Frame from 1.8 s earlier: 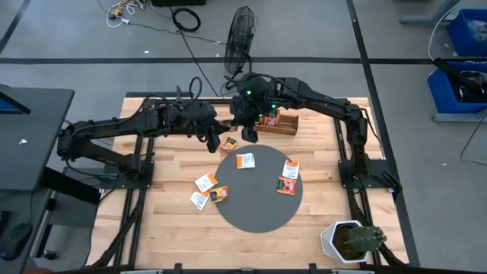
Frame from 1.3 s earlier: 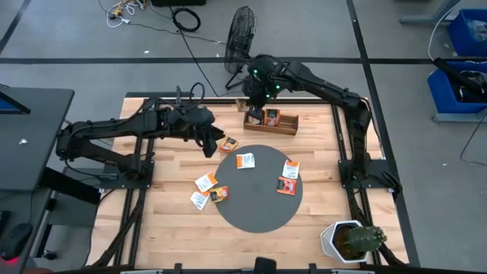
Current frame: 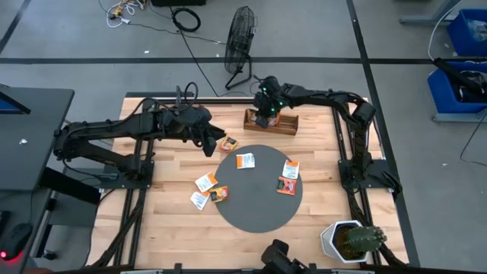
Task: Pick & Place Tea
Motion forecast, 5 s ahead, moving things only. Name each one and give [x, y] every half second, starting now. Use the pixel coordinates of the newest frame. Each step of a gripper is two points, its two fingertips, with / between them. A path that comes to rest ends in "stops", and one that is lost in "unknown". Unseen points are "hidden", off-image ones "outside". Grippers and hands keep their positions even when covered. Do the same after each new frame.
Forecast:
yellow tea bag: [229, 145] [229, 145] [229, 145] [229, 145] [229, 145] hidden hidden [235, 132] [239, 126] [240, 122] [241, 117]
robot's left gripper: [224, 132]/[225, 135] [224, 132]/[225, 135] [213, 127]/[215, 129] [217, 136]/[225, 138] [217, 144]/[226, 147] [220, 147]/[225, 149] [223, 146]/[223, 146] [231, 132]/[231, 133] [233, 127]/[233, 127] [233, 123]/[233, 123] [234, 122]/[235, 123]
robot's right gripper: [257, 116]/[257, 116] [256, 118]/[258, 114] [254, 108]/[258, 100] [251, 118]/[254, 109] [249, 123]/[253, 114] [249, 123]/[252, 114] [255, 121]/[258, 111] [253, 117]/[256, 110] [238, 120]/[242, 115] [242, 121]/[247, 117] [244, 120]/[244, 119]

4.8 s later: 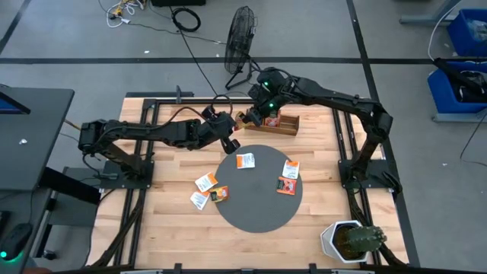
yellow tea bag: [241, 120] [244, 114] [255, 113] [255, 116] stops
robot's left gripper: [235, 123]/[235, 123] [226, 123]/[230, 128] [217, 113]/[225, 120] [217, 112]/[225, 119] [217, 113]/[225, 119] [209, 134]/[217, 139] [193, 163]/[202, 165] [191, 184]/[201, 181] [194, 184]/[203, 180] [196, 182]/[200, 181] [206, 175]/[206, 175]
robot's right gripper: [244, 121]/[245, 119] [252, 107]/[252, 107] [260, 110]/[260, 110] [259, 116]/[259, 116] [257, 117]/[257, 116] [257, 116]/[260, 106] [251, 128]/[255, 119] [248, 145]/[250, 135] stops

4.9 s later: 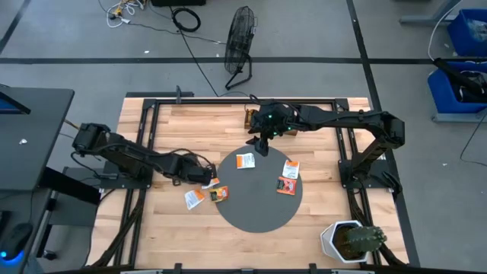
white and orange tea bag: [209, 180] [227, 170] [233, 147] [231, 149] [231, 147] [229, 124] [225, 96] [224, 98] [224, 102] [228, 114] [233, 127]
robot's left gripper: [203, 176]/[203, 176] [223, 163]/[223, 163] [230, 140]/[230, 140] [229, 141]/[229, 142] [228, 138]/[229, 140] [212, 115]/[217, 118] [213, 102]/[220, 107] [215, 97]/[221, 102] [221, 102]/[222, 103] [225, 115]/[225, 115] [229, 127]/[229, 127]
robot's right gripper: [247, 143]/[249, 133] [241, 154]/[240, 147] [238, 154]/[238, 149] [236, 151]/[236, 148] [237, 148]/[237, 148] [233, 121]/[233, 121] [231, 99]/[231, 99] [229, 104]/[229, 104] [229, 105]/[228, 104] [243, 104]/[243, 99] [239, 115]/[238, 107]

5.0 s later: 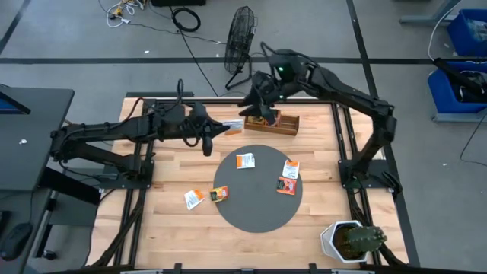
white and orange tea bag: [233, 127] [232, 129] [232, 128] [242, 124] [258, 118] [280, 120] [288, 121] stops
robot's right gripper: [239, 115]/[238, 107] [236, 130]/[235, 122] [235, 127]/[235, 122] [236, 122]/[236, 121] [258, 114]/[258, 114] [287, 123]/[287, 123] [293, 120]/[293, 120] [289, 119]/[289, 119] [289, 117]/[289, 116] [289, 117]/[291, 114] [288, 114]/[291, 111]

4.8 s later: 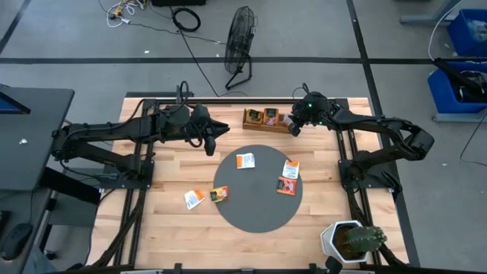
white and orange tea bag: [194, 199] [194, 199] [194, 199] [194, 199] [194, 199] hidden hidden [206, 120] [212, 107] [217, 104] [214, 100]
robot's left gripper: [228, 126]/[229, 129] [217, 140]/[219, 141] [199, 173]/[204, 180] [194, 188]/[198, 197] [188, 195]/[192, 203] [189, 197]/[190, 199] [197, 176]/[197, 177] [206, 124]/[206, 124] [213, 112]/[213, 112] [217, 108]/[217, 108] [216, 104]/[216, 104]
robot's right gripper: [289, 117]/[292, 113] [284, 109]/[287, 104] [267, 128]/[268, 122] [263, 139]/[263, 132] [262, 139]/[263, 132] [262, 134]/[264, 128] [261, 133]/[263, 127] [248, 124]/[249, 116] [236, 122]/[236, 112] [220, 115]/[221, 105] [221, 106]/[221, 101]

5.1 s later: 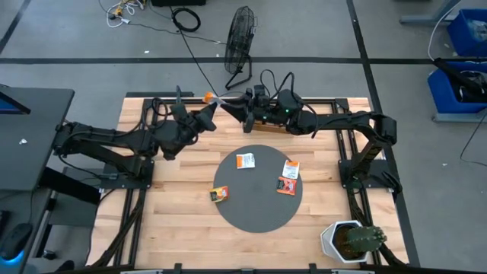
white and orange tea bag: [214, 99] [215, 98] [241, 100] [286, 114] [288, 116] [288, 119] [288, 118] [288, 118] hidden hidden [288, 118]
robot's left gripper: [216, 103]/[216, 103] [217, 104]/[217, 104] [215, 111]/[218, 112] [215, 110]/[218, 112] [219, 117]/[222, 119] [219, 118]/[222, 120] [219, 118]/[222, 120] [218, 123]/[221, 125] [211, 126]/[214, 127] [198, 126]/[201, 128] [196, 128]/[199, 130]
robot's right gripper: [221, 106]/[221, 102] [223, 102]/[223, 102] [248, 99]/[248, 99] [289, 114]/[289, 114] [290, 118]/[290, 118] [291, 118]/[291, 118] [289, 117]/[289, 116] [288, 118]/[291, 111] [261, 127]/[269, 121] [250, 149]/[259, 143] [249, 160]/[258, 156]

